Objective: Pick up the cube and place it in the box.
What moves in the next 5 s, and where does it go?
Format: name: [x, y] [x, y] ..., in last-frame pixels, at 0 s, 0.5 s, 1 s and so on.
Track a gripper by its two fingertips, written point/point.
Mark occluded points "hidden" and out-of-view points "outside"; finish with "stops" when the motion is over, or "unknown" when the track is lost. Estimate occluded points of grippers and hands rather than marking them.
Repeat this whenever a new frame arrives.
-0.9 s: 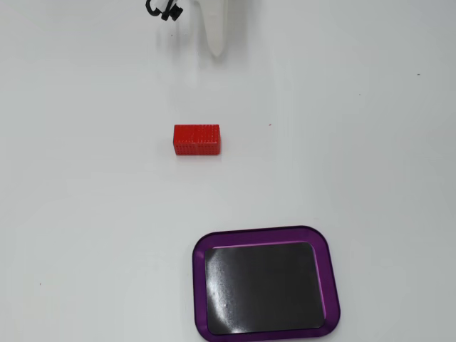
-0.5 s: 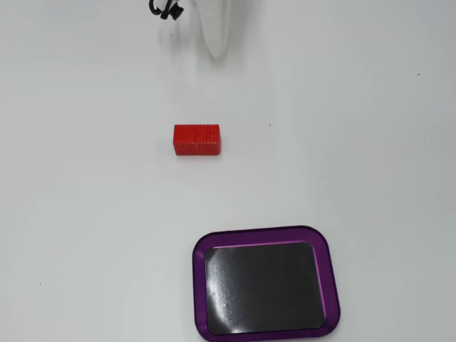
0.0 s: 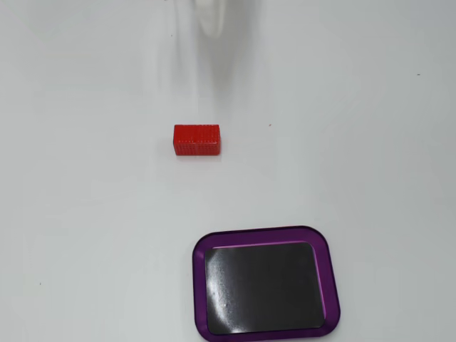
red block: [197, 140] [197, 140] [197, 140] [197, 140] [197, 140] [197, 127] [225, 96] [285, 148] [299, 208] [294, 244] [290, 258]
white robot gripper: [209, 34]/[214, 37] [204, 61]/[208, 61] [205, 111]/[206, 96] [204, 143]/[205, 117] [200, 154]/[200, 125] [191, 144]/[192, 121] [218, 112]/[216, 94] [282, 162]/[274, 143] [297, 225]/[288, 202] [296, 240]/[286, 217] [299, 198]/[289, 181]

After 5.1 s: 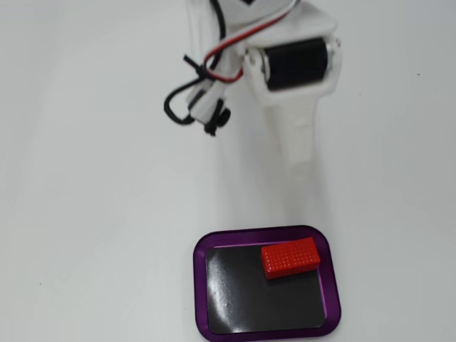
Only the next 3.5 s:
white robot gripper: [301, 181]/[291, 167] outside outside outside outside [224, 58]/[224, 56] stops

